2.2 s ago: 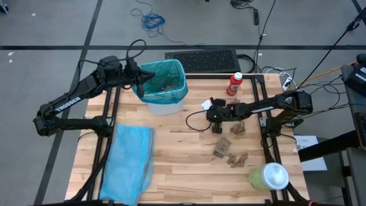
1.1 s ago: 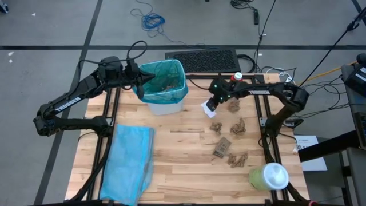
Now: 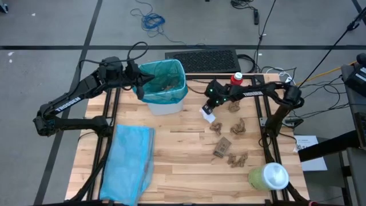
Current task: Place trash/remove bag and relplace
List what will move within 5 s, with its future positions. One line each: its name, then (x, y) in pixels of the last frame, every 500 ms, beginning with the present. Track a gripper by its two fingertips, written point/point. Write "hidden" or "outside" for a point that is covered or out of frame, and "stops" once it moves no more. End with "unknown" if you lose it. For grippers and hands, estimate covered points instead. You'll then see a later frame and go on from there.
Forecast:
white paper scrap: (208, 114) (203, 104) (185, 77) (168, 76) (165, 85) (166, 85) (166, 85) (166, 85) (166, 85) (166, 85) hidden
crumpled brown paper: (216, 128) (216, 128) (216, 128) (216, 128) (216, 128) (216, 128) (216, 128) (216, 128) hidden (188, 110) (183, 104)
robot's left gripper: (154, 77)/(154, 77) (155, 76)/(155, 76) (155, 74)/(155, 74) (155, 73)/(155, 73) (157, 76)/(157, 76) (163, 79)/(163, 79) (164, 80)/(164, 80) (167, 81)/(167, 81) (167, 81)/(167, 81) (153, 68)/(153, 68) (135, 59)/(135, 59)
robot's right gripper: (206, 104)/(206, 104) (204, 93)/(204, 93) (189, 66)/(189, 66) (169, 64)/(169, 64) (182, 71)/(184, 65) (209, 101)/(210, 95) (213, 126)/(215, 121) (214, 131)/(218, 122) (212, 128)/(212, 127) (189, 116)/(189, 116) (176, 73)/(176, 73)

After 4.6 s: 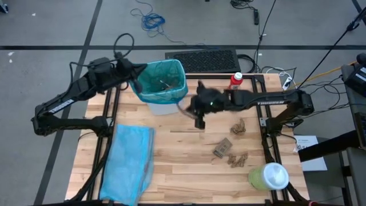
white trash bin with blue liner: (162, 87) (164, 88) (165, 88) (167, 91) (172, 97) (174, 98) (179, 99) (182, 100) (182, 100) (180, 99) (179, 100)
white paper scrap: (166, 85) hidden hidden hidden (179, 97) (179, 97) (184, 99) (186, 100) (186, 100) (183, 100) (182, 101)
crumpled brown paper: (188, 110) (181, 103) (174, 95) (172, 93) (176, 101) (177, 102) (182, 104) (184, 104) (185, 105) (182, 104) (180, 105)
robot's left gripper: (147, 65)/(147, 65) (130, 56)/(130, 56) (135, 60)/(135, 60) (153, 64)/(153, 64) (158, 66)/(158, 66) (149, 83)/(149, 83) (157, 93)/(157, 93) (160, 94)/(160, 94) (161, 92)/(161, 92) (161, 92)/(161, 92) (156, 86)/(156, 86)
robot's right gripper: (185, 109)/(185, 109) (174, 70)/(174, 70) (164, 73)/(165, 70) (171, 75)/(174, 64) (199, 84)/(201, 73) (211, 96)/(211, 92) (208, 101)/(208, 101) (225, 109)/(225, 109) (231, 109)/(235, 105) (232, 110)/(238, 106) (227, 117)/(227, 117)

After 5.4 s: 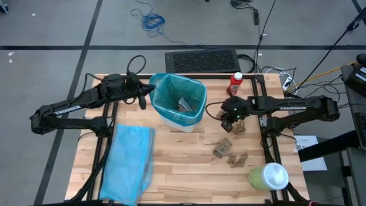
white trash bin with blue liner: (179, 102) (179, 103) (184, 105) (193, 106) (195, 106) (195, 106) (196, 106) (204, 106) (215, 105) (205, 99) (197, 93)
white paper scrap: (185, 104) (185, 104) (189, 106) (196, 107) (200, 108) (200, 108) (200, 108) (204, 110) hidden hidden (201, 99)
crumpled brown paper: (182, 108) (182, 108) (187, 110) (194, 111) (197, 112) (197, 112) (198, 112) (201, 113) hidden hidden (196, 103)
crumpled brown paper: (222, 113) (214, 107) (198, 92) (190, 96) (190, 106) (190, 106) (191, 106) (200, 106) (217, 104) (202, 102) (190, 100)
robot's left gripper: (156, 87)/(156, 87) (154, 92)/(155, 94) (161, 100)/(162, 102) (171, 106)/(171, 108) (172, 100)/(172, 102) (169, 101)/(169, 103) (163, 96)/(163, 98) (158, 95)/(158, 95) (156, 93)/(156, 93) (156, 94)/(156, 94) (155, 96)/(155, 96)
robot's right gripper: (220, 120)/(220, 120) (210, 112)/(210, 112) (193, 98)/(193, 98) (191, 100)/(192, 93) (194, 100)/(196, 90) (197, 103)/(199, 92) (207, 104)/(208, 92) (226, 133)/(226, 124) (219, 132)/(219, 122) (218, 107)/(219, 97) (233, 104)/(238, 96)

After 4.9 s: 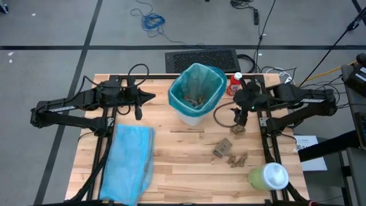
red bottle with white cap: (234, 84) (234, 84) (234, 84) (239, 77) (244, 68) (239, 60) (217, 73) (201, 91) (201, 97) stops
robot's right gripper: (231, 108)/(235, 100) (235, 85)/(243, 78) (234, 78)/(243, 72) (233, 77)/(238, 75) (243, 70)/(249, 67) (253, 50)/(258, 46) (214, 67)/(217, 63) (203, 75)/(210, 62) (232, 69)/(233, 68) (209, 69)/(209, 69) (215, 67)/(215, 67)

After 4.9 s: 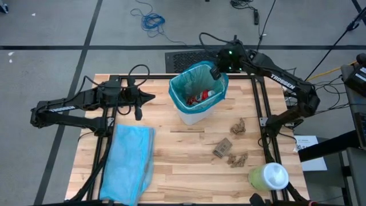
crumpled brown paper: (238, 127) (238, 127) (238, 127) (238, 127) hidden hidden hidden (218, 120) (205, 90) (198, 95) (192, 100)
robot's right gripper: (214, 64)/(214, 64) (224, 64)/(224, 64) (237, 107)/(237, 107) (235, 133)/(235, 132) (237, 134)/(241, 125) (237, 135)/(241, 129) (229, 138)/(229, 138) (213, 124)/(213, 124) (204, 86)/(204, 86) (201, 84)/(206, 78) (213, 110)/(216, 102)

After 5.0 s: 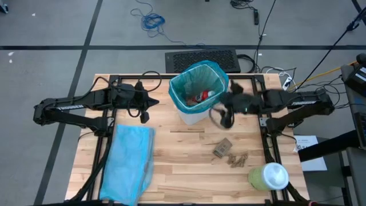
small brown cardboard box: (222, 148) (222, 148) hidden hidden hidden hidden (195, 89) (190, 98) stops
robot's right gripper: (213, 110)/(216, 102) (221, 145)/(223, 138) (218, 158)/(220, 151) (219, 154)/(220, 152) (214, 155)/(214, 155) (202, 145)/(202, 145) (196, 97)/(196, 97) (198, 89)/(200, 85) (219, 127)/(219, 122) (232, 148)/(235, 140) (230, 158)/(234, 151)

